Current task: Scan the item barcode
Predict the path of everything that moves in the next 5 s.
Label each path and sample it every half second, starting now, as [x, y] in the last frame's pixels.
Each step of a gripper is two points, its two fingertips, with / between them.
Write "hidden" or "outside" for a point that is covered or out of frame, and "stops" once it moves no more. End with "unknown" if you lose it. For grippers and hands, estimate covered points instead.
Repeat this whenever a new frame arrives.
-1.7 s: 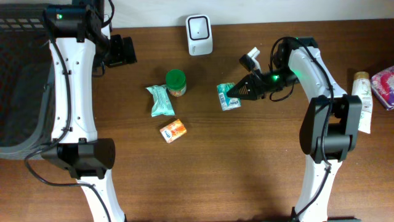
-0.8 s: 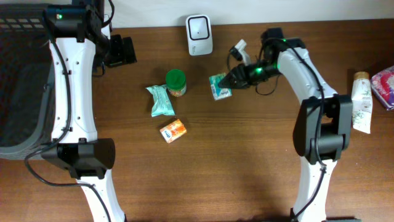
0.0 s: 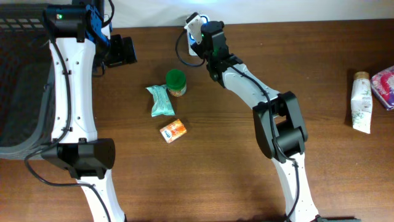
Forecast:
small orange tissue pack: [173, 131] [173, 131] [173, 131] [173, 131] [173, 131] [171, 133] [178, 140] [187, 149] [194, 156] [194, 156] [201, 128]
right gripper: [195, 41]/[199, 38] [262, 62]/[268, 62] [329, 84]/[336, 85] [325, 77]/[333, 78] [210, 107]/[223, 111] [171, 126]/[180, 130] [173, 131]/[181, 136] [179, 134]/[188, 140] [185, 139]/[195, 146] [193, 150]/[201, 157] [204, 127]/[207, 130]

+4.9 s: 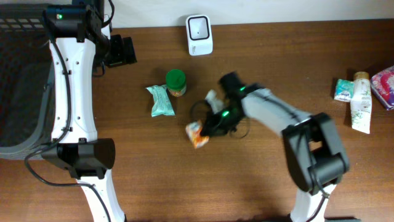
small orange tissue pack: [197, 134] [215, 104] [221, 83] [225, 81] [215, 87] [236, 52] [209, 18] [208, 28] [342, 95] [338, 111] [338, 113]
right gripper: [200, 133]/[204, 136] [218, 105]/[221, 108] [223, 86]/[227, 89] [227, 84]/[230, 88] [217, 89]/[221, 92] [236, 57]/[241, 55] [209, 27]/[215, 25] [206, 36]/[212, 33] [335, 90]/[344, 93] [272, 67]/[302, 80] [187, 70]/[210, 77]

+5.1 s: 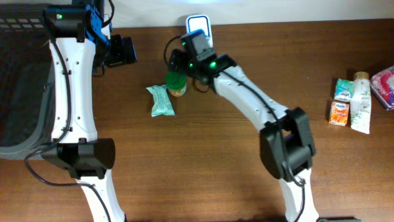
jar with green lid: [176, 83] [177, 84] [185, 87] [195, 90] [203, 92] [210, 92] [212, 93] [212, 94] [213, 95] [215, 96] [218, 96]
right gripper: [170, 70]/[192, 76] [168, 84]/[187, 89] [175, 89]/[195, 93] [185, 91]/[205, 95] [193, 90]/[214, 96] [199, 85]/[222, 94] [201, 86]/[224, 94] [202, 89]/[224, 96] [202, 91]/[225, 98] [205, 93]/[227, 98] [209, 88]/[228, 95]

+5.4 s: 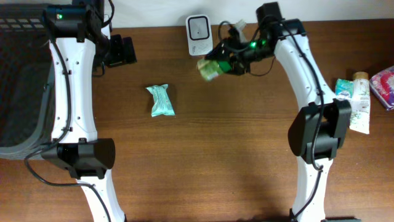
jar with green lid: [213, 68] [212, 40] [206, 43] [200, 23] hidden [302, 62] [320, 82] [325, 85] stops
right gripper: [206, 56]/[224, 72] [207, 26]/[217, 52] [201, 30]/[215, 52] [192, 16]/[206, 25] [215, 16]/[228, 23] [274, 44]/[290, 51] [313, 73]/[331, 85] [285, 50]/[316, 67] [177, 85]/[195, 88] [166, 93]/[172, 107] [151, 95]/[166, 101]

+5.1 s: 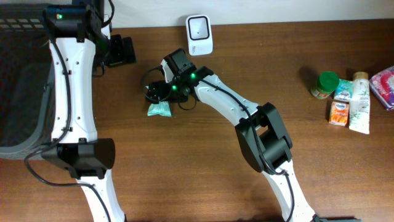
mint green wipes pouch: [159, 101] [164, 101] [219, 106] [216, 104] [213, 103] [210, 108] [222, 114] [224, 115] [209, 78] [197, 24] [246, 31]
right gripper: [148, 96]/[165, 100] [164, 94]/[167, 104] [223, 101]/[242, 105] [218, 103]/[232, 106] [213, 105]/[222, 107] [207, 113]/[212, 115] [233, 101]/[248, 104] [218, 110]/[236, 107] [202, 79]/[212, 77] [194, 30]/[200, 29] [244, 31]/[250, 32]

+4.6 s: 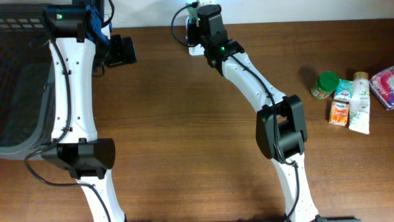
mint green wipes pouch: [195, 12] [259, 36] [319, 69] [363, 101] stops
right gripper: [192, 20]/[198, 18] [257, 34]/[263, 36] [319, 60]/[325, 63] [362, 97]/[369, 101] [334, 140]/[344, 144] [305, 182]/[320, 188] [291, 173]/[302, 189] [275, 153]/[301, 155] [268, 138]/[305, 129] [275, 133]/[312, 130] [276, 133]/[312, 130]

